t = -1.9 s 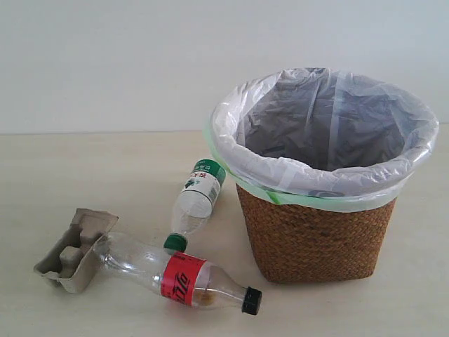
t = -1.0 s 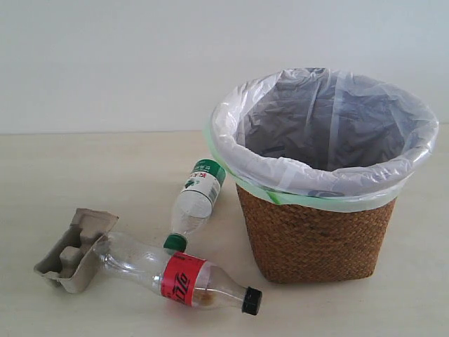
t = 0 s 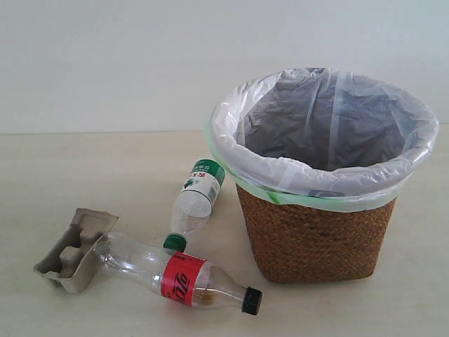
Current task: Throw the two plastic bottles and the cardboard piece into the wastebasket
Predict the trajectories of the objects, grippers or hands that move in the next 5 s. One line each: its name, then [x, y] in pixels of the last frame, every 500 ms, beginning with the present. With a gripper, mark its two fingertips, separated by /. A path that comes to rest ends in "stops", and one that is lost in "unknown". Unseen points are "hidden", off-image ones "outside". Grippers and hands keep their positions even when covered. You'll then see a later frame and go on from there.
cardboard egg carton piece: [76, 250] [76, 250] [76, 250] [76, 250] [75, 250] [74, 248] [68, 252] [62, 258] hidden hidden [215, 1]
red-label cola bottle: [173, 274] [173, 274] [173, 274] [173, 274] [173, 275] [173, 276] [173, 277] [172, 278] [171, 281] stops
robot's left gripper: outside outside [31, 208]/[77, 210] [49, 225]/[93, 233] [54, 238]/[98, 245] [59, 249]/[102, 256] [68, 251]/[89, 256] [21, 253]/[47, 253] outside [6, 174]/[33, 169] outside

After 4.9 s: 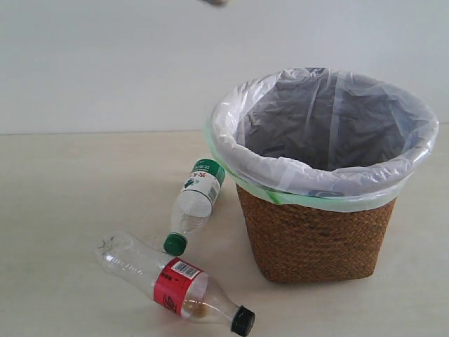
red-label cola bottle: [171, 282] [171, 282] [171, 282] [171, 282] [171, 282] [171, 282] [171, 282] [171, 282] [171, 284] [157, 282] [140, 277]
robot's left gripper: outside [135, 34]/[196, 10] [92, 144]/[151, 151] [68, 229]/[107, 263] [126, 204]/[118, 246] [140, 204]/[136, 244] [139, 215]/[125, 257] [152, 211]/[141, 247] [144, 245]/[130, 280] [135, 273]/[128, 305] [107, 295]/[111, 319]

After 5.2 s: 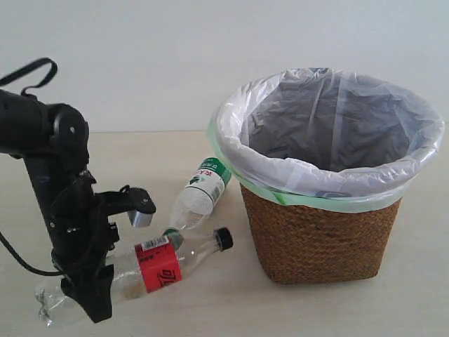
red-label cola bottle: [132, 275] [51, 178] [37, 150] [7, 141] hidden hidden [235, 11] [288, 87] [307, 159] stops
robot's left gripper: [109, 285]/[113, 310] [17, 205]/[47, 211] [38, 175]/[70, 168] outside/[8, 197] outside outside outside [132, 47]/[193, 37] [99, 127]/[154, 141] [136, 164]/[180, 182] [176, 160]/[216, 176]

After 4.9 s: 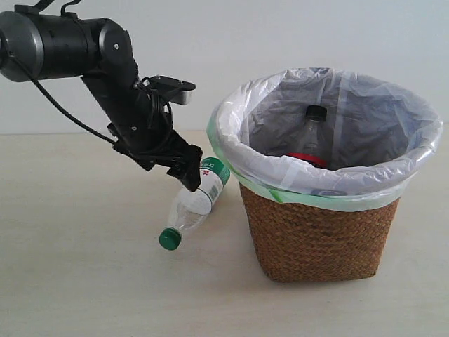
red-label cola bottle: [307, 159] [307, 159] [307, 159] [307, 159] [307, 159] [307, 159] [307, 159] [307, 159] [312, 160] [334, 163] [334, 163]
green-label water bottle: [198, 197] [198, 197] [196, 197] [189, 195] [143, 160] [33, 106] [7, 125] [58, 129] [261, 54] [271, 153] [276, 152]
robot's left gripper: [161, 162]/[202, 179] [184, 168]/[222, 186] [177, 180]/[215, 199] [182, 191]/[211, 207] [153, 174]/[181, 188] [11, 119]/[56, 122] outside [83, 161]/[112, 154] outside [122, 90]/[170, 72] [54, 107]/[57, 108]

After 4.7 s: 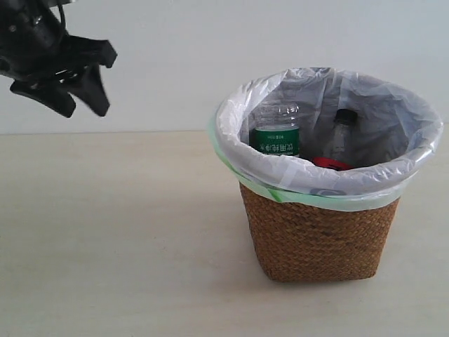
robot's left gripper: [82, 105]/[112, 103] [21, 92]/[24, 92] outside outside outside outside outside outside outside stops

